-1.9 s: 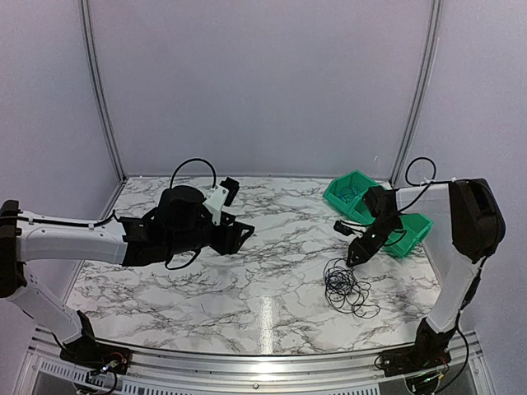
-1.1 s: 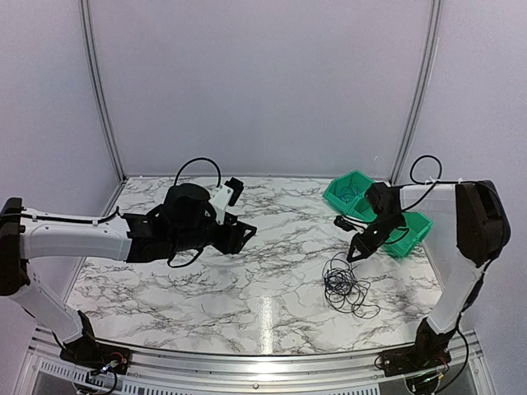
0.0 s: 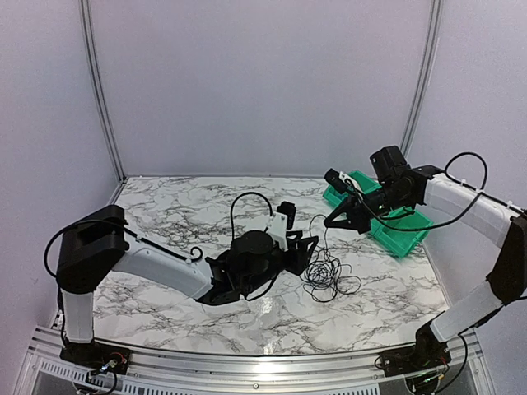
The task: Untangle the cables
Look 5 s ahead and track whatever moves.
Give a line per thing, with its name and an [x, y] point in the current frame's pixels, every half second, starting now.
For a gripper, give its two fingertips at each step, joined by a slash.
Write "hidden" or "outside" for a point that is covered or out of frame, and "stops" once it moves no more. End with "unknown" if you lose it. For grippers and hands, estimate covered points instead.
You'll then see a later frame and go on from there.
long black cable: [324, 264] [327, 260] [341, 219] [349, 174] [361, 158] [357, 167] [334, 223] [321, 258] [323, 264] [309, 263] [286, 251]
short black cable: [323, 276] [322, 281] [338, 274] [342, 287] [343, 285] [347, 289] stops
tangled dark cable bundle: [327, 276] [325, 283] [341, 275] [343, 287] [343, 286] [351, 290] stops
robot's left gripper: [301, 235]/[317, 240] [335, 244]/[337, 245] [352, 223]/[352, 223] [336, 268]/[339, 269] [336, 268]/[337, 268] [312, 272]/[320, 275] [269, 242]/[285, 251] [262, 223]/[280, 234] [291, 224]/[300, 231] [289, 231]/[289, 232] [245, 216]/[245, 217]
robot's right gripper: [325, 224]/[325, 224] [329, 208]/[329, 208] [336, 144]/[336, 144] [352, 91]/[352, 91] [398, 11]/[398, 11] [360, 61]/[360, 61] [317, 156]/[317, 156] [289, 210]/[289, 210] [287, 217]/[287, 217] [298, 227]/[297, 211] [332, 285]/[334, 264]

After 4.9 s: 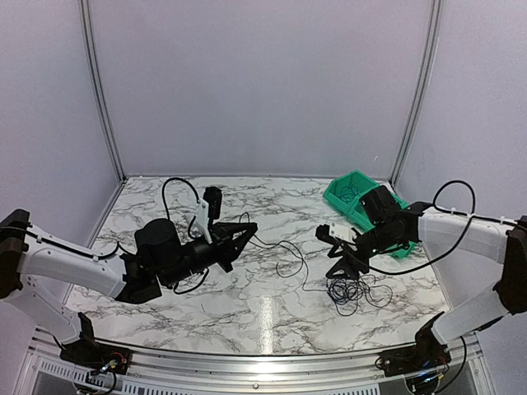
long black cable: [293, 260] [262, 224] [184, 143] [118, 111] [180, 156] [230, 206] [232, 223] [231, 224] [271, 176] [335, 148] [383, 138]
short black cable: [348, 289] [344, 292] [326, 291] [305, 292] stops
tangled dark cable bundle: [355, 291] [352, 294] [341, 291] [336, 292] stops
robot's left gripper: [255, 226]/[255, 227] [212, 161]/[212, 162] [137, 61]/[137, 61] [71, 5]/[71, 4] [166, 86]/[167, 86] [224, 161]/[225, 161] [222, 163]/[222, 163] [216, 169]/[217, 169] [203, 189]/[227, 200] [195, 210]/[216, 218] [193, 213]/[213, 220]
robot's right gripper: [327, 275]/[329, 255] [336, 290]/[338, 270] [338, 292]/[340, 274] [335, 286]/[338, 271] [336, 255]/[341, 234] [297, 229]/[299, 207] [260, 257]/[261, 235] [259, 237]/[259, 237] [303, 130]/[303, 130] [357, 100]/[357, 100] [408, 98]/[408, 98]

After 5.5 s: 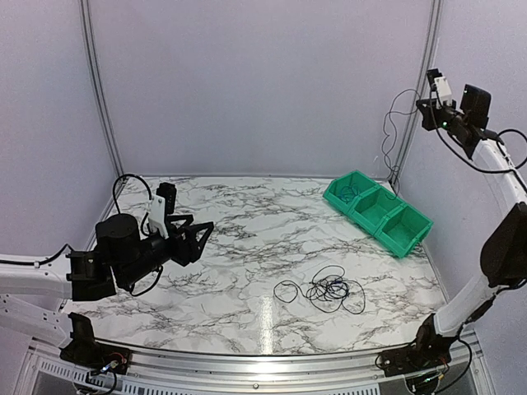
long black cable: [395, 145] [382, 170] [380, 187] [386, 189] [381, 197] [376, 201] [374, 204] [375, 206] [377, 207] hidden hidden
robot's left gripper: [192, 218]/[212, 225] [190, 222]/[211, 229] [189, 225]/[210, 232] [189, 225]/[209, 232] [189, 227]/[210, 234] [190, 226]/[213, 234] [198, 232]/[221, 241] [200, 229]/[223, 239] [200, 229]/[223, 238] [204, 232]/[237, 240] [220, 242]/[252, 249]
robot's right gripper: [417, 104]/[417, 104] [408, 134]/[408, 134] [409, 158]/[409, 158] [420, 164]/[420, 164] [406, 187]/[406, 187] [391, 201]/[391, 201] [384, 207]/[385, 207] [386, 199]/[395, 198] [388, 187]/[395, 186] [345, 222]/[349, 216] [310, 264]/[310, 253]

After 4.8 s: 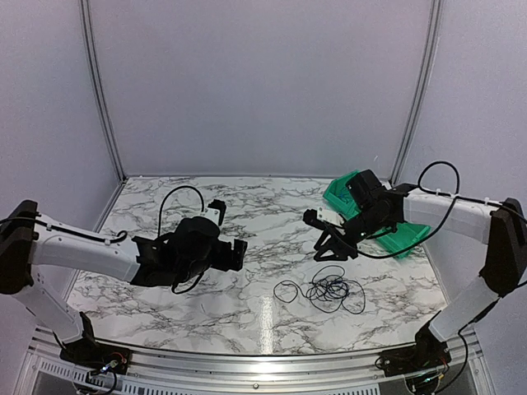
short black cable: [305, 292] [305, 292] [305, 292] [306, 291] [294, 289] [296, 290] [296, 290] [278, 262] [236, 217] [169, 149] [124, 126]
tangled dark cable bundle: [336, 290] [336, 290] [336, 290] [335, 292] [334, 294] [334, 294] [334, 294] [334, 293] [327, 289] [317, 284] [321, 288]
robot's left gripper: [212, 237]/[246, 244] [242, 275]/[260, 277] [268, 292]/[278, 291] [277, 290]/[277, 289] [252, 252]/[252, 252] [212, 213]/[231, 213] [248, 280]/[265, 282] [270, 283]/[270, 283] [195, 161]/[196, 161] [122, 92]/[123, 92] [139, 108]/[140, 108]
robot's right gripper: [316, 258]/[317, 248] [313, 277]/[313, 267] [316, 277]/[316, 266] [314, 284]/[313, 270] [314, 301]/[312, 286] [315, 300]/[313, 286] [316, 300]/[314, 285] [316, 300]/[314, 285] [315, 300]/[314, 284] [315, 299]/[314, 284] [313, 295]/[312, 280]

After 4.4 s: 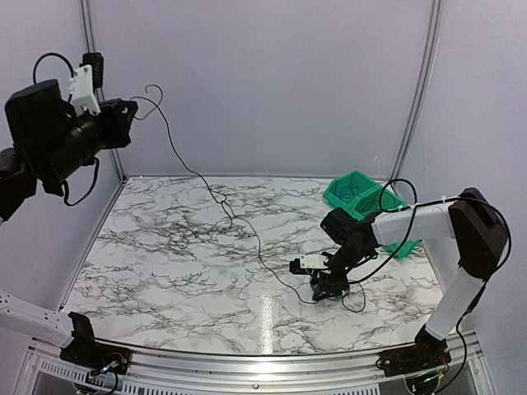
short black cable: [175, 152] [129, 129] [84, 105] [156, 171] [227, 216] [247, 215] [239, 204] [233, 201] [233, 199] stops
tangled dark cable bundle: [317, 284] [321, 288] [324, 292] stops
robot's left gripper: [134, 106]/[135, 106] [139, 111]/[140, 111] [55, 53]/[55, 53] [147, 135]/[147, 135] [227, 197]/[227, 198] [228, 192]/[228, 192] [220, 189]/[221, 189] [217, 184]/[217, 184] [216, 183]/[216, 183] [216, 183]/[216, 183] [202, 180]/[203, 180]
robot's right gripper: [315, 299]/[314, 284] [313, 296]/[312, 281] [310, 292]/[309, 278] [315, 284]/[315, 269] [299, 224]/[301, 208] [272, 234]/[275, 219] [254, 250]/[256, 232] [248, 240]/[251, 224] [251, 234]/[255, 220] [249, 229]/[254, 217] [260, 235]/[260, 235]

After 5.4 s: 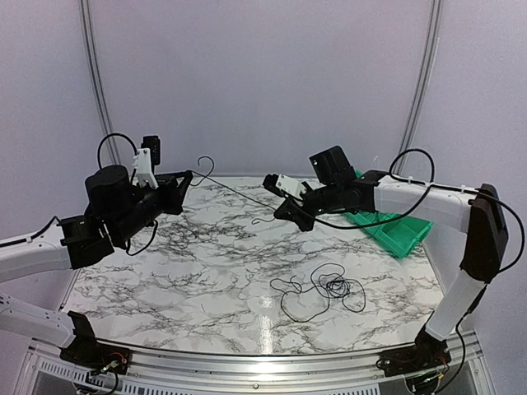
short black cable: [230, 189] [277, 183] [340, 171] [378, 172] [370, 186] [377, 182] [382, 185] [390, 192] [386, 201] [381, 205] [378, 207]
robot's left gripper: [189, 174]/[190, 174] [200, 185]/[216, 187] [202, 187]/[219, 189] [202, 187]/[219, 190] [202, 187]/[220, 190] [203, 189]/[220, 192] [204, 189]/[221, 192] stops
robot's right gripper: [277, 215]/[277, 215] [298, 191]/[298, 191] [362, 158]/[362, 158] [401, 163]/[401, 163] [398, 188]/[398, 188] [408, 162]/[408, 162] [408, 177]/[408, 177] [418, 179]/[418, 179] [403, 198]/[403, 198] [391, 206]/[391, 206] [390, 205]/[397, 202]

